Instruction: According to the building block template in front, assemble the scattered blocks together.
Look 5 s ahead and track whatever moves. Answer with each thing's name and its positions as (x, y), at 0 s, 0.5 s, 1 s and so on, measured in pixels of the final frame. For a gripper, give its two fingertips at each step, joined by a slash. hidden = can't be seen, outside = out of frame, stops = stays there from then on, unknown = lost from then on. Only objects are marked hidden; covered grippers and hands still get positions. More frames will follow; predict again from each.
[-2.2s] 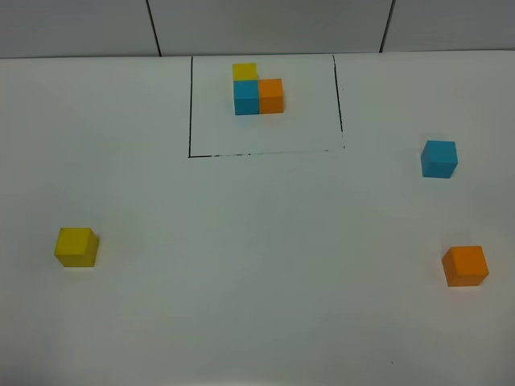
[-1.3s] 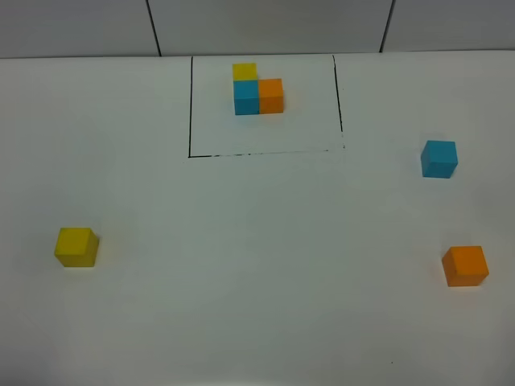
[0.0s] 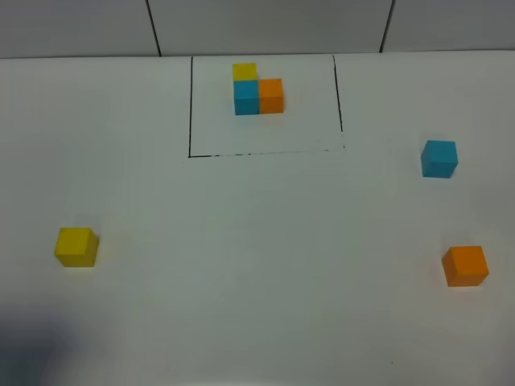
yellow cube: (77, 247) (77, 247) (77, 247) (77, 247) (77, 247) (77, 247) (76, 247) (73, 243) (98, 204) (185, 174) (234, 168)
left gripper: outside (0, 226)/(35, 222) (2, 239)/(70, 235) (14, 249)/(92, 246) (31, 255)/(103, 254) (35, 255)/(106, 254) (40, 260)/(104, 259) (53, 254)/(91, 255) (77, 207)/(113, 219) (175, 180)/(196, 191) (229, 170)/(237, 190)

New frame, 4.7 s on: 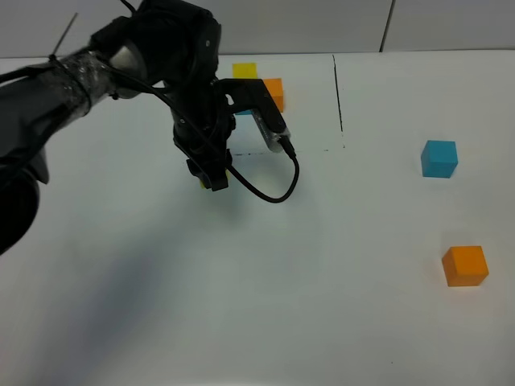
yellow cube: (213, 170) (246, 167) (262, 171) (263, 179) stops
left gripper: (205, 174)/(220, 190) (243, 168)/(247, 191) (260, 170)/(259, 196) (261, 177)/(261, 202) (260, 169)/(267, 191) (259, 161)/(273, 180) (253, 138)/(272, 153) (136, 138)/(168, 152) (19, 137)/(65, 151) outside outside

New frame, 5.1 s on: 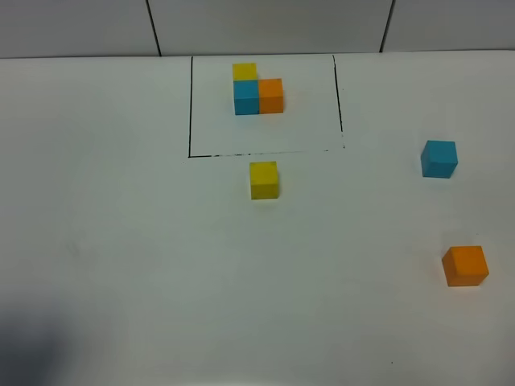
right gripper: outside outside outside outside outside outside outside outside (489, 231)/(513, 233) (466, 195)/(513, 194) (426, 166)/(495, 161)

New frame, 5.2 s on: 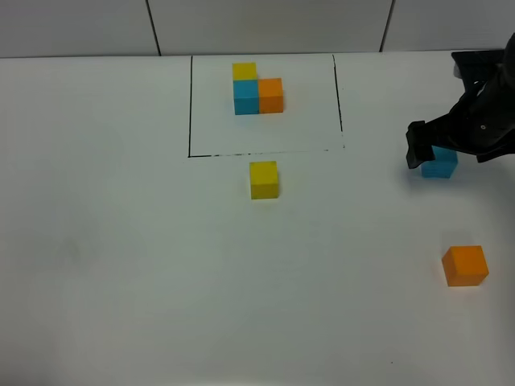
blue cube: (439, 159) (439, 159) (439, 159) (444, 159) (415, 159) (378, 160) (352, 180) (344, 187) (320, 213) (307, 226) (297, 228)
right gripper: (412, 166)/(480, 161) (403, 158)/(470, 152) (401, 170)/(463, 166) (425, 174)/(463, 171) (399, 176)/(434, 172) (361, 177)/(397, 173) (335, 198)/(373, 193) (326, 205)/(363, 200) (303, 231)/(338, 227) (290, 244)/(324, 239) (279, 245)/(314, 240)

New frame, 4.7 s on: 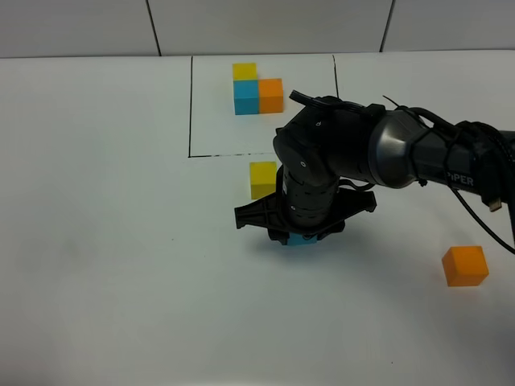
blue cube: (302, 226) (293, 229) (275, 230) (258, 226) (260, 218) (262, 216) (263, 216) (266, 213) (266, 213) (268, 208) (267, 204)
right gripper: (284, 244)/(319, 239) (276, 246)/(310, 242) (258, 247)/(292, 244) (240, 243)/(274, 241) (243, 234)/(276, 234) (245, 233)/(278, 232) (246, 232)/(279, 232) (249, 230)/(282, 229) (249, 230)/(282, 228) (251, 225)/(284, 223) (251, 221)/(284, 219)

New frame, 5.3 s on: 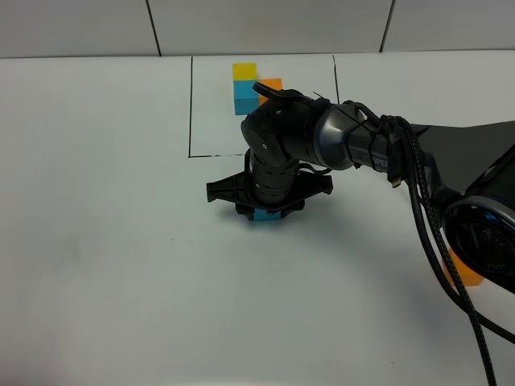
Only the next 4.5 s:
right gripper: (251, 220)/(283, 216) (250, 216)/(284, 216) (237, 216)/(292, 213) (232, 213)/(303, 204) (278, 218)/(357, 206) (354, 240)/(435, 233) (424, 269)/(507, 269) (429, 275)/(508, 269) (429, 284)/(501, 278) (445, 283)/(490, 278)

